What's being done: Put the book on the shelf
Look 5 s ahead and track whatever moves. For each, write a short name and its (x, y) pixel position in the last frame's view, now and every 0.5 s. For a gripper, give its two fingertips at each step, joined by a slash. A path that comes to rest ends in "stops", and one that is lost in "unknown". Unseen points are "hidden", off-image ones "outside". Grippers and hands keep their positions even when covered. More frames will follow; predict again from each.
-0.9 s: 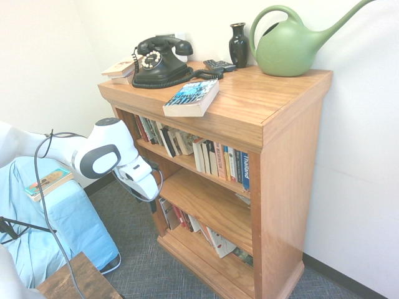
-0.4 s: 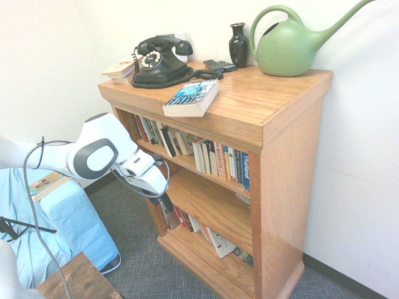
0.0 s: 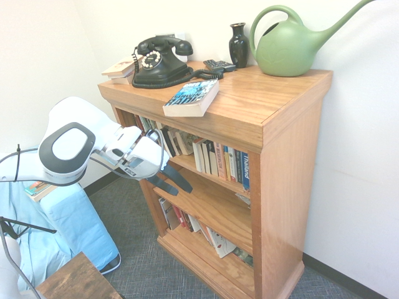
blue Darwin's Radio paperback book: (191, 98) (191, 98) (191, 98) (191, 98) (191, 98) (191, 98) (191, 99) (190, 99) (157, 103) (132, 135) (140, 154)
gripper: (186, 190)/(174, 193) (199, 124)/(192, 145) (192, 93)/(190, 120) (197, 95)/(195, 121) (195, 94)/(194, 120) (193, 96)/(193, 119) (193, 104)/(193, 117) (193, 110)/(193, 115) (160, 115)/(160, 119) (127, 163)/(125, 163) (127, 182)/(125, 182)

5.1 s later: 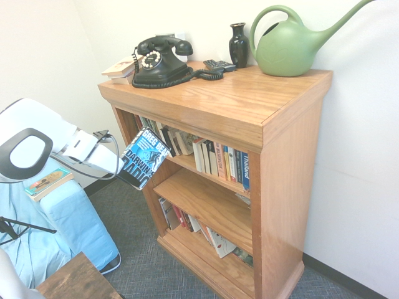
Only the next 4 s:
blue Darwin's Radio paperback book: (142, 158) (158, 158) (167, 156) (172, 154) (177, 151) (182, 149) (186, 147) (187, 147) (185, 149)
gripper: (134, 182)/(132, 181) (154, 183)/(151, 183) (161, 177)/(159, 176) (167, 175)/(164, 174) (174, 169)/(172, 167) (178, 162)/(176, 160) (184, 158)/(182, 157) (185, 157)/(182, 156) (178, 165)/(175, 164)

